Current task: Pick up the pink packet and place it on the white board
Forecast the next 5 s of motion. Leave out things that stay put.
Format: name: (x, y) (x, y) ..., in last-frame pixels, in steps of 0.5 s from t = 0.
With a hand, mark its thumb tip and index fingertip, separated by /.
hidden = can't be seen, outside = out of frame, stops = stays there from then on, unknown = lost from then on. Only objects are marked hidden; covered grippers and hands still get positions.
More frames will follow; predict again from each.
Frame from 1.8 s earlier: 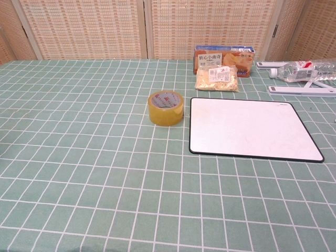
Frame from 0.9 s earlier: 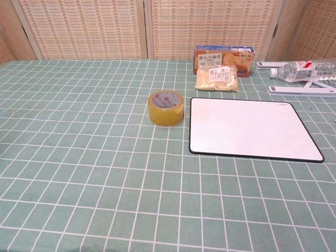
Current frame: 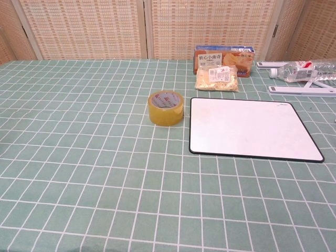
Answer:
pink patterned packet: hidden hidden hidden hidden hidden hidden (335, 122) (293, 106) (259, 114) (252, 119) (251, 121)
right robot hand: outside outside outside outside outside outside outside (302, 112)/(290, 93) (277, 122)/(268, 105) (271, 121)/(260, 100) (271, 119)/(258, 94)

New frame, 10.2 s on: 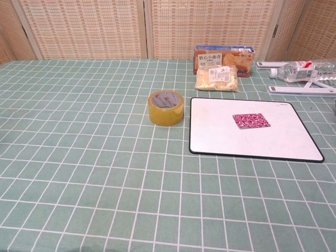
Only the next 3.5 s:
white round magnet: hidden (329, 112) (270, 102) (258, 111) (256, 112) (255, 119) stops
right robot hand: (335, 126)/(335, 115) (327, 119)/(327, 108) (269, 109)/(268, 97) (258, 118)/(256, 106) (256, 119)/(254, 108) (258, 119)/(248, 101) (310, 90)/(299, 56) outside

